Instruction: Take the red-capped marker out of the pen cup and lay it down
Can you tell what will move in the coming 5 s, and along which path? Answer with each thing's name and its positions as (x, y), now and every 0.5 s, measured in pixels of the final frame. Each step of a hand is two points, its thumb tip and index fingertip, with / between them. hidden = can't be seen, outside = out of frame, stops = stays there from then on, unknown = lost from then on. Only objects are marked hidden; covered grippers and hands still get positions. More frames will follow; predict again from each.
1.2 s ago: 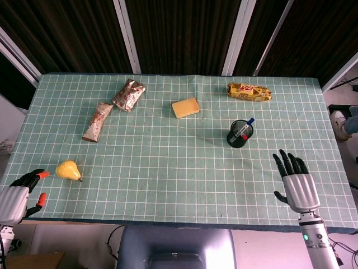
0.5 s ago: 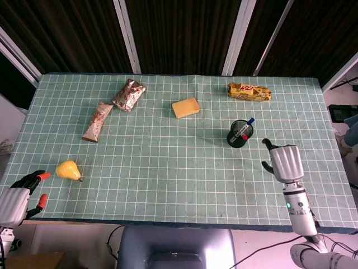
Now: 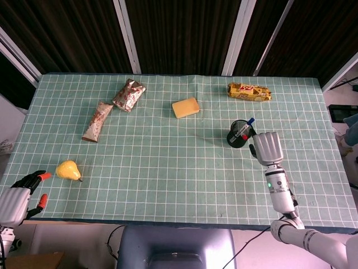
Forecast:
red-capped marker: (240, 134) (237, 135) (236, 136) (237, 136) (238, 136) (238, 137) (233, 148) (227, 161) hidden (237, 163) (237, 163)
right robot hand: (251, 146)/(249, 130) (242, 144)/(241, 133) (240, 143)/(238, 131) (241, 142)/(240, 132) (242, 142)/(241, 131) (240, 143)/(240, 133) (234, 155)/(234, 146) (230, 168)/(229, 159) (236, 168)/(231, 154) (242, 173)/(233, 145) (288, 194)/(292, 156)

